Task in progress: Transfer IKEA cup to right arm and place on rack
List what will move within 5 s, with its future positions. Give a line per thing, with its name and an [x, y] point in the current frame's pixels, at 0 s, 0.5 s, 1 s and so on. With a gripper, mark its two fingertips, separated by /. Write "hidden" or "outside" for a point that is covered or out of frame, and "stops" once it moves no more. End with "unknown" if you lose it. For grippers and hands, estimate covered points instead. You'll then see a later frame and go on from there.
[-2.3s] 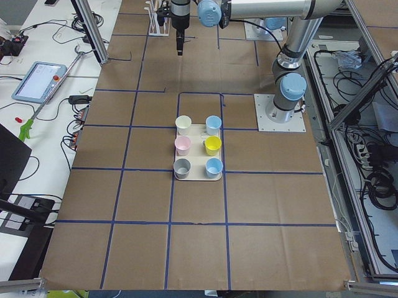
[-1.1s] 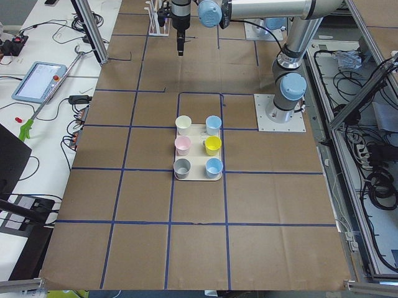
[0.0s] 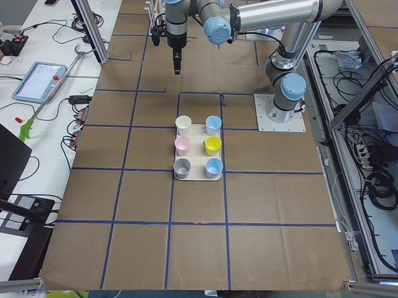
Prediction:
cream cup: [183, 125] [183, 125] [183, 125] [183, 125] [183, 125] [183, 125] [184, 126] [184, 125] [177, 113] [170, 102] [164, 86]
robot's left gripper: [178, 71]/[178, 58] [180, 94]/[181, 79] [184, 106]/[185, 91] [186, 119]/[188, 104] [187, 124]/[189, 110] [187, 125]/[189, 111] [187, 124]/[188, 113] [186, 121]/[187, 118] [181, 114]/[181, 113] [177, 97]/[177, 97] [163, 81]/[163, 81]
robot's right gripper: outside outside outside outside outside outside [178, 6]/[184, 8] outside/[182, 9] outside/[181, 10] [174, 1]/[181, 15] [174, 3]/[181, 16]

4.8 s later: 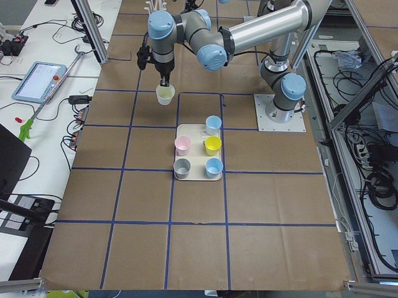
cream cup: [165, 94] [161, 69] [157, 44] [155, 23] [167, 22] [169, 21] [172, 19] stops
robot's left gripper: [169, 88]/[169, 87] [151, 61]/[151, 61] [149, 32]/[149, 32] [163, 22]/[163, 21] [175, 22]/[175, 21] [179, 20]/[179, 20] [181, 18]/[181, 18] stops
robot's right gripper: [174, 2]/[181, 16] [174, 4]/[181, 17] [174, 4]/[182, 17] [174, 4]/[181, 17] [173, 3]/[182, 17] [174, 4]/[182, 18] [171, 1]/[180, 16] [171, 5]/[181, 19] [171, 7]/[180, 21] [167, 10]/[177, 23] [166, 11]/[176, 25]

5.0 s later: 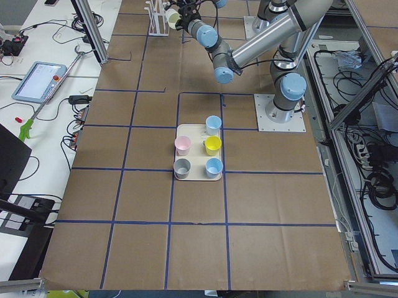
cream cup: [173, 19] [174, 19] [174, 19] [174, 19] [171, 16] [167, 12] [163, 8] [157, 3] [151, 0] [148, 0] [146, 0]
robot's left gripper: [181, 18]/[182, 17] [181, 17]/[182, 17] [181, 17]/[182, 17] [178, 18]/[183, 15] [172, 22]/[186, 15] [161, 38]/[174, 28] [153, 58]/[163, 47] [161, 71]/[168, 59] [176, 60]/[178, 47] [182, 54]/[184, 42] [190, 59]/[191, 47]
robot's right gripper: [166, 11]/[176, 25] [166, 13]/[175, 25] [167, 14]/[174, 24] [167, 14]/[174, 24] [166, 13]/[173, 23] [160, 7]/[167, 17] [155, 1]/[159, 6] outside outside outside outside

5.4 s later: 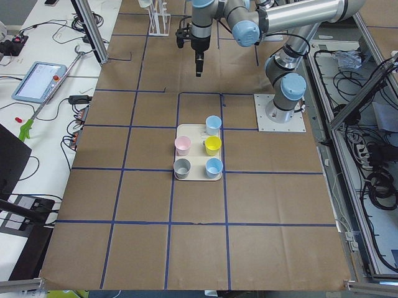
cream cup: [145, 0] [146, 2] [147, 5] [148, 8] [148, 14] stops
light blue cup: [213, 125] [213, 125] [213, 125] [213, 125] [213, 125] [213, 125] [213, 126] [213, 126] [213, 125] [210, 118] [201, 105]
robot's left gripper: [199, 77]/[199, 64] [215, 99]/[215, 84] [219, 106]/[220, 91] [216, 113]/[217, 98] [213, 121]/[214, 106] [213, 126]/[214, 111] [215, 125]/[216, 113] [215, 122]/[215, 117] [213, 120]/[213, 119] [212, 111]/[212, 110] [202, 98]/[202, 97]
robot's right gripper: outside [142, 1]/outside [142, 4]/outside [143, 5]/outside [144, 5]/outside [144, 1]/outside outside outside outside outside/[165, 2] outside/[166, 5]

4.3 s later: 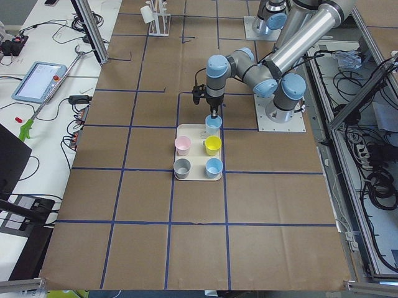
light blue cup: [213, 124] [206, 111] [180, 89] [146, 62] [138, 38] [152, 25] [161, 19] [165, 19] [169, 18] stops
robot's left gripper: [213, 116]/[213, 116] [208, 102]/[208, 102] [186, 92]/[186, 91] [152, 61]/[152, 61] [145, 32]/[145, 31] [160, 18]/[160, 18] [175, 17]/[175, 17] [180, 16]/[180, 16] stops
robot's right gripper: outside/[164, 1] outside/[166, 3] outside/[167, 6] outside/[167, 8] outside/[167, 7] outside/[167, 7] outside/[168, 8] outside/[171, 13] [166, 2]/[175, 17] [168, 3]/[177, 17] [169, 6]/[178, 20]

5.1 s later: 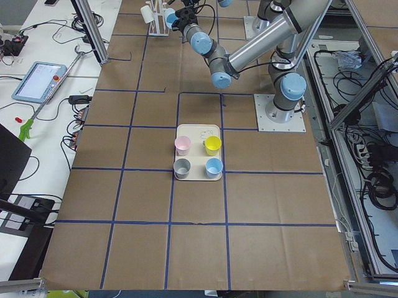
light blue cup: [172, 18] [172, 18] [172, 18] [172, 18] [172, 18] [172, 18] [172, 18] [171, 18] [170, 17] [165, 11] [159, 4]
robot's left gripper: [179, 17]/[180, 17] [179, 17]/[180, 17] [179, 17]/[180, 17] [179, 17]/[180, 17] [179, 17]/[180, 17] [179, 17]/[180, 17] [179, 17]/[180, 16] [176, 17]/[182, 14] [167, 24]/[183, 17] [155, 39]/[170, 29] [140, 48]/[152, 38]
robot's right gripper: [169, 6]/[178, 20] [168, 8]/[178, 21] [166, 10]/[176, 23] [165, 11]/[175, 24] [166, 12]/[175, 25] [166, 13]/[174, 25] [166, 14]/[174, 24] [166, 14]/[174, 24] [165, 14]/[173, 24] [159, 6]/[166, 15] outside

